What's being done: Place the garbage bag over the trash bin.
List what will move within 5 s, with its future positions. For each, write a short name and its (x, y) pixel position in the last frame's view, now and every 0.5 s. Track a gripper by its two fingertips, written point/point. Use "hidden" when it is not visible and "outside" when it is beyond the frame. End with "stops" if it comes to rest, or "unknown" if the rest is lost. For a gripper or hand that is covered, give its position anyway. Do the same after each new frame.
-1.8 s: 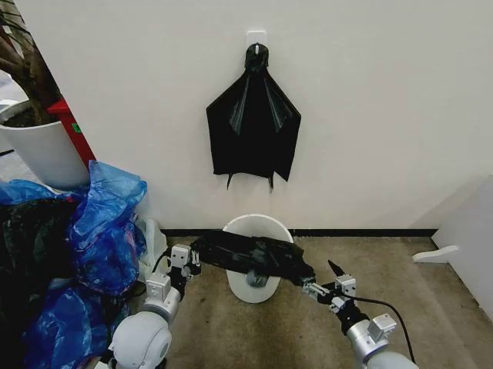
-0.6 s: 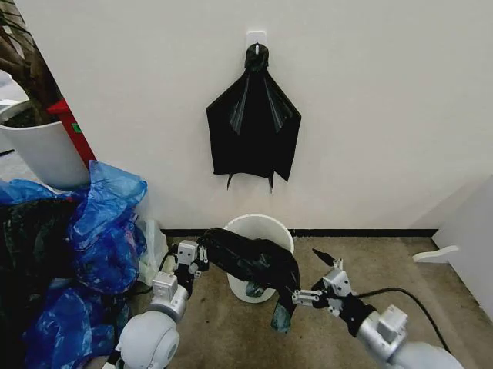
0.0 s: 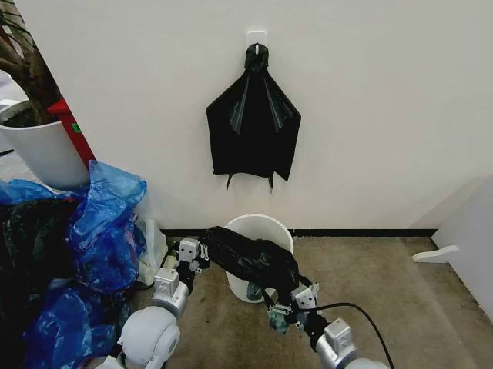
black garbage bag: (254, 264) (256, 264) (256, 264) (257, 265) (257, 264) (256, 261) (252, 261) (247, 268) (247, 271) (249, 268) (252, 265)
robot's left gripper: (207, 233)/(207, 233) (206, 233)/(206, 233) (207, 237)/(207, 237) (207, 235)/(207, 235) (206, 235)/(206, 235) (205, 236)/(205, 236) (208, 235)/(208, 235) (193, 253)/(193, 253) (198, 251)/(198, 251) (199, 249)/(199, 249) (201, 252)/(201, 252)
robot's right gripper: (292, 274)/(264, 290) (311, 269)/(283, 283) (322, 248)/(292, 259) (308, 281)/(280, 288) (302, 278)/(281, 283) (301, 263)/(295, 264) (295, 256)/(295, 256) (287, 271)/(287, 271) (297, 274)/(296, 274) (299, 266)/(299, 266) (295, 265)/(295, 265)

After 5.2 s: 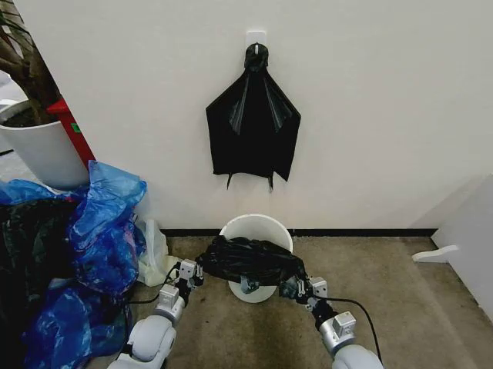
robot's left gripper: (201, 254)/(201, 254) (204, 250)/(205, 250) (201, 247)/(212, 251) (187, 238)/(211, 248) (181, 236)/(206, 246) (188, 233)/(213, 244) (181, 237)/(206, 246) (182, 237)/(207, 245) (196, 235)/(220, 249) (209, 245)/(229, 266) (199, 245)/(216, 269)
robot's right gripper: (294, 265)/(294, 265) (296, 259)/(292, 260) (298, 263)/(281, 267) (311, 259)/(286, 266) (311, 257)/(288, 265) (301, 263)/(281, 268) (306, 265)/(289, 272) (310, 260)/(291, 266) (294, 268)/(275, 278) (297, 263)/(277, 274) (293, 256)/(273, 267)

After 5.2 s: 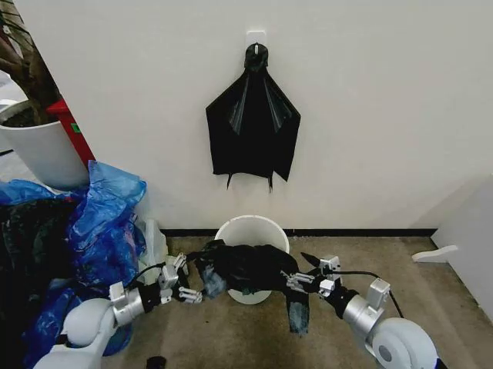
black garbage bag: (251, 272) (250, 271) (249, 271) (249, 271) (249, 271) (249, 271) (249, 271) (249, 271) (250, 271) (239, 274) (230, 275)
white trash bin: (251, 258) (252, 258) (252, 258) (252, 258) (252, 258) (252, 258) (252, 258) (252, 258) (253, 258) (253, 264) (254, 269)
robot's left gripper: (205, 253)/(219, 281) (180, 236)/(200, 255) (155, 247)/(174, 268) (132, 221)/(160, 228) (130, 235)/(161, 233) (137, 237)/(168, 233) (140, 226)/(172, 223) (142, 223)/(173, 220) (143, 220)/(174, 217) stops
robot's right gripper: (297, 253)/(276, 263) (297, 251)/(275, 258) (298, 249)/(276, 256) (311, 232)/(287, 237) (302, 206)/(279, 209) (284, 206)/(264, 210) (276, 213)/(257, 219) (270, 221)/(255, 225) (266, 228)/(261, 229) (271, 238)/(271, 238) (284, 256)/(284, 256)

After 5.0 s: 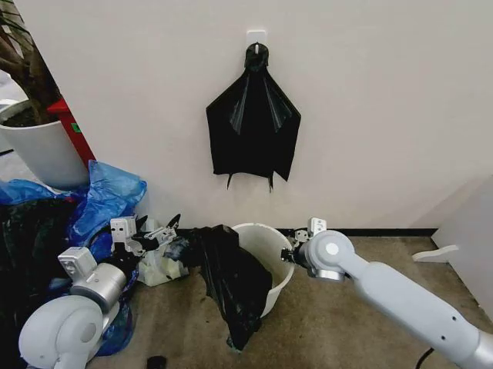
black garbage bag: (229, 276) (241, 270) (247, 281) (244, 286) (243, 288) (243, 288) (243, 288) (244, 288) (245, 288) (240, 286) (237, 285)
white trash bin: (253, 269) (267, 272) (272, 282) stops
robot's left gripper: (145, 218)/(175, 216) (135, 219)/(165, 215) (136, 220)/(166, 216) (137, 220)/(167, 216) (130, 228)/(160, 226) (127, 237)/(158, 235) (132, 235)/(163, 234) (133, 235)/(165, 234) (136, 235)/(167, 234) (163, 257)/(191, 266) (177, 257)/(205, 268)
robot's right gripper: (283, 257)/(283, 257) (300, 270)/(300, 270) (304, 284)/(304, 284) (316, 280)/(303, 271) (309, 251)/(279, 246) (255, 247)/(224, 249) (242, 265)/(211, 271) (242, 266)/(221, 270) (243, 269)/(239, 270) (248, 261)/(248, 261) (243, 258)/(243, 258)

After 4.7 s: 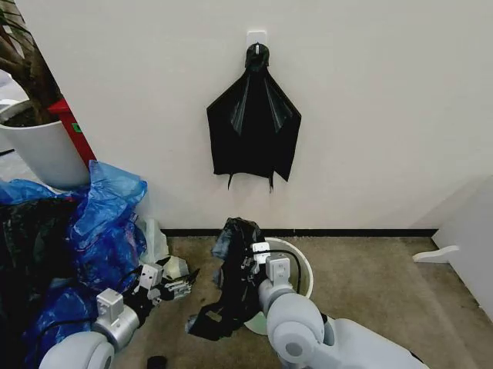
black garbage bag: (236, 283) (238, 286) (239, 287) (239, 287) (241, 285) (244, 282) (250, 280) (257, 279) (261, 275) (259, 263) (256, 249)
white trash bin: (270, 284) (270, 284) (270, 284) (270, 284) (270, 284) (270, 284) (271, 286) (274, 288) (270, 286) (260, 272) (250, 255)
robot's left gripper: (167, 260)/(195, 271) (198, 262)/(225, 275) (204, 267)/(232, 275) (219, 269)/(246, 275) (224, 269)/(250, 274) (229, 269)/(248, 271) (240, 278)/(245, 279) (241, 281)/(242, 281) (229, 274)/(230, 274) (236, 258)/(237, 258) (216, 239)/(217, 239)
robot's right gripper: (246, 253)/(246, 253) (242, 261)/(242, 261) (245, 259)/(245, 259) (247, 262)/(247, 262) (246, 261)/(246, 261) (250, 260)/(250, 260) (255, 259)/(254, 259) (290, 261)/(289, 261) (308, 259)/(308, 259) (304, 249)/(304, 249) (310, 240)/(310, 240)

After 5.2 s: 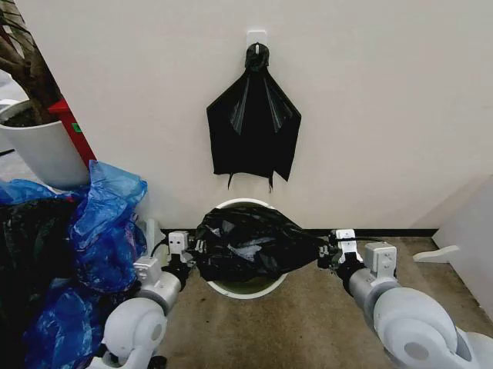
black garbage bag: (254, 244) (246, 243) (243, 243) (234, 232) (242, 231) (251, 231) (258, 230) (260, 233) (258, 238) (245, 252) (239, 253)
white trash bin: (246, 248) (240, 247) (239, 248) (228, 238) (235, 235) (241, 231) (247, 229) (248, 229) (247, 230) (243, 230) (240, 224)
robot's left gripper: (207, 230)/(208, 230) (201, 226)/(202, 226) (202, 223)/(203, 223) (191, 223)/(191, 223) (188, 220)/(188, 220) (195, 216)/(195, 215) (208, 211)/(209, 211) (209, 211)/(210, 211) (209, 212)/(210, 212) (204, 213)/(205, 213) (199, 211)/(200, 211)
robot's right gripper: (315, 240)/(315, 240) (298, 237)/(297, 237) (290, 245)/(290, 245) (302, 228)/(293, 232) (315, 202)/(290, 212) (292, 199)/(263, 212) (273, 241)/(244, 254) (268, 251)/(247, 260) (258, 251)/(253, 254) (224, 303)/(224, 303) (249, 297)/(249, 298)

